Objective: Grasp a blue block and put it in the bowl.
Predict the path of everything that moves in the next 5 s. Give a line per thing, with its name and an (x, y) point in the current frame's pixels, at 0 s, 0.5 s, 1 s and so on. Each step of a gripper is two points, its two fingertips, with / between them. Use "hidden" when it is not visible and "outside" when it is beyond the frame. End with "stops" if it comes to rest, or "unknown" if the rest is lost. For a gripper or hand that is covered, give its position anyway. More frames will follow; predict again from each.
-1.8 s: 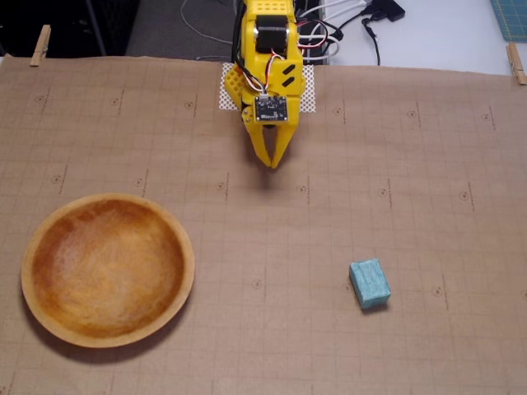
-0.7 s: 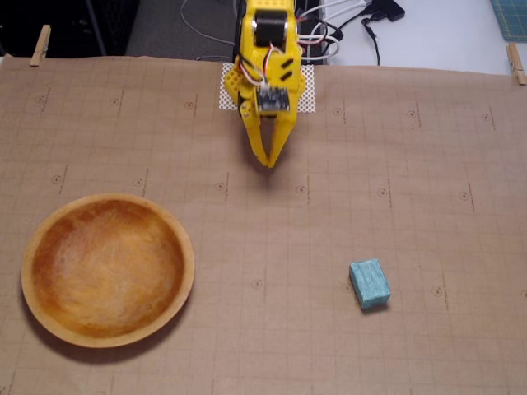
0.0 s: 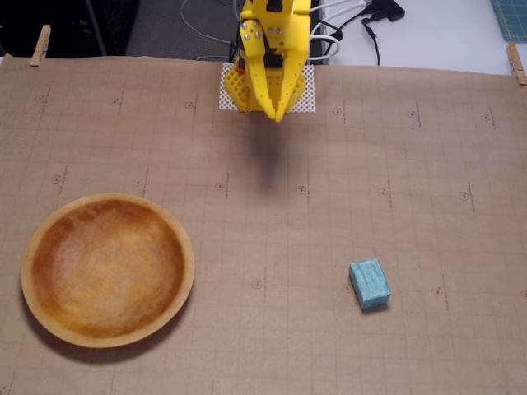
gripper: (276, 123)/(276, 123) (294, 214)/(294, 214) (359, 249)/(359, 249) (375, 244)/(314, 261) (388, 244)/(317, 270) (390, 249)/(325, 276) (384, 242)/(324, 270) (389, 240)/(332, 270) (391, 270)/(331, 298) (385, 279)/(323, 303) (387, 283)/(340, 301)

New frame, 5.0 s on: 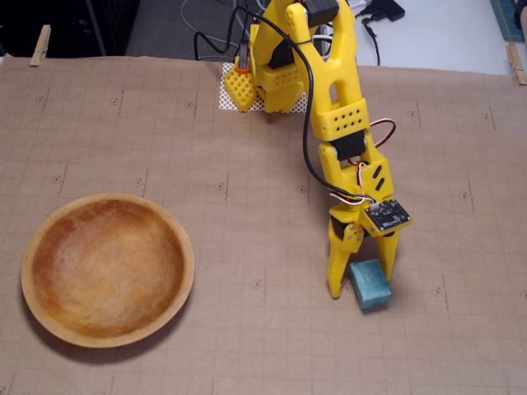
blue block: (370, 284) (376, 282) (372, 266) (351, 229) (330, 192) (264, 182) (168, 192) (147, 216) (127, 241) (106, 266) (117, 273)
gripper: (387, 283)/(340, 301) (389, 285)/(371, 292) (391, 285)/(374, 292) (408, 236)/(389, 244) (374, 185)/(352, 191) (260, 195)/(235, 193) (179, 212)/(158, 204) (153, 241)/(134, 232) (134, 259)/(116, 250) (118, 283)/(100, 273) (127, 289)/(111, 280)

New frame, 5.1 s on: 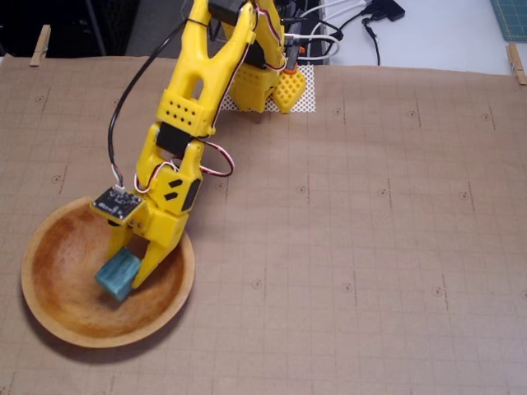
gripper: (130, 289)/(113, 280) (130, 290)/(101, 274) (127, 289)/(91, 269) (133, 255)/(90, 235) (204, 183)/(159, 171) (281, 141)/(281, 141) (278, 146)/(278, 146) (274, 171)/(274, 171) (272, 180)/(272, 180) (271, 173)/(271, 173) (270, 169)/(270, 169)

